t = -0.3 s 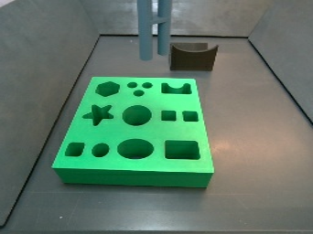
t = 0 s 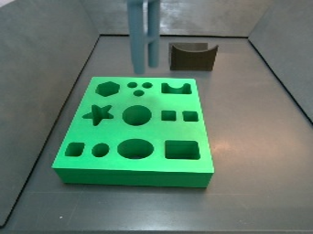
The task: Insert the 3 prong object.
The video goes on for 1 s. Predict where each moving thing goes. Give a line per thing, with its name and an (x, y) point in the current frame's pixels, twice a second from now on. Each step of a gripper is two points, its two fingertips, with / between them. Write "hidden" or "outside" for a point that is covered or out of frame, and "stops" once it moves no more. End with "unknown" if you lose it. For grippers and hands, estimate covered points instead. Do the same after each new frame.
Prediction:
blue three-prong object: (142, 21) (134, 37) (136, 45)
robot gripper: outside (117, 32)/(155, 22) (121, 39)/(156, 30)

